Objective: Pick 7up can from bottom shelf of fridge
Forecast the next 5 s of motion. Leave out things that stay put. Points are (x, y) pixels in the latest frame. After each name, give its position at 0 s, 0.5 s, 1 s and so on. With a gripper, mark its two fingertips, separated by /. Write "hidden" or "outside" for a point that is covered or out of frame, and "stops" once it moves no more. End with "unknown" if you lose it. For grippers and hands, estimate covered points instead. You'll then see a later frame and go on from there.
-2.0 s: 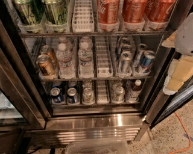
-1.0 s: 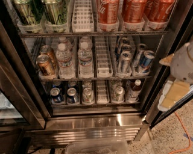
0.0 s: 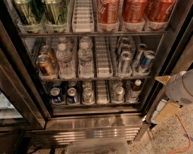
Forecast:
robot gripper: (152, 122)/(155, 78) (144, 129)/(149, 86) (130, 139)/(136, 97) (126, 139)/(133, 99) (122, 139)/(131, 102) (118, 138)/(129, 101) (117, 137)/(130, 101) (113, 134)/(131, 100) (110, 131)/(131, 100) (109, 129)/(131, 100) (108, 126)/(131, 99)

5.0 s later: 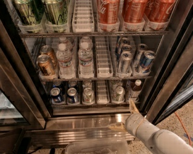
robot gripper: (108, 126)/(131, 99) (108, 121)/(132, 97) (108, 119)/(133, 97) (109, 117)/(133, 97) (110, 112)/(131, 97) (111, 108)/(129, 97) (111, 106)/(129, 96) (111, 104)/(129, 95) (111, 103)/(128, 94) (110, 101)/(128, 93) (110, 98)/(127, 91)

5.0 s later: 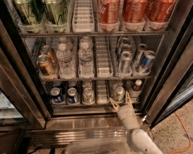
7up can: (119, 94) (119, 94) (119, 94) (119, 94) (119, 94) (118, 93) (116, 91) (115, 91) (114, 91) (115, 95) (116, 100)
robot gripper: (110, 98)/(127, 91) (110, 97)/(126, 91) (111, 95)/(126, 90) (111, 94)/(126, 90) (111, 94)/(125, 90) (110, 94)/(124, 89) (108, 92)/(122, 87) (107, 93)/(122, 87) (106, 94)/(121, 87) (107, 99)/(122, 91) (108, 104)/(123, 94)

